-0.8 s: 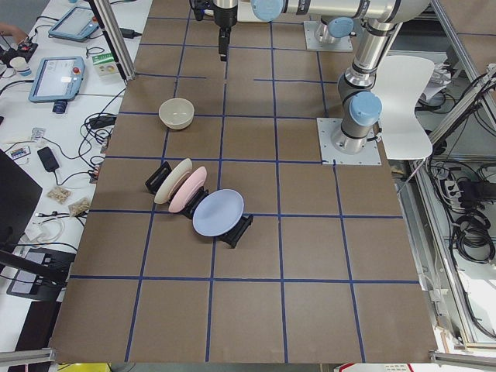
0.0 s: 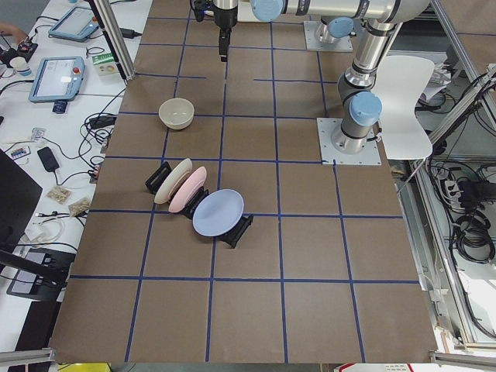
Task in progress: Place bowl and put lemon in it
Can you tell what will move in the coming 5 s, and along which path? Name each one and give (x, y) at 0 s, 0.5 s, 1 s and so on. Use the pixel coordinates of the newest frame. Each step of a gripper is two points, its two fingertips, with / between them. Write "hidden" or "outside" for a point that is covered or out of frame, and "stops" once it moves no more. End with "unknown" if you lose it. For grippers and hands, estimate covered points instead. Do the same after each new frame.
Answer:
cream bowl: (177, 113) (177, 113) (177, 113) (177, 113) (177, 113) (177, 113) (189, 101) (203, 86) (216, 73) stops
left gripper: (224, 61)/(224, 58) (224, 63)/(224, 60) (204, 78)/(204, 72) (190, 94)/(190, 87) (182, 110)/(182, 104) (174, 126)/(175, 120) (185, 116)/(186, 111) (200, 99)/(200, 95) (214, 84)/(214, 81) (213, 82)/(214, 78) (213, 80)/(213, 75)

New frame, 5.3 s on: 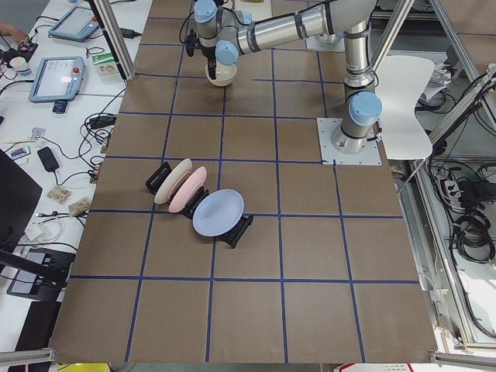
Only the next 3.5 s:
yellow lemon: hidden (218, 57) (220, 63) (221, 71) stops
left gripper: (212, 79)/(213, 73) (222, 68)/(222, 61) (224, 64)/(224, 58) (225, 63)/(225, 57) stops

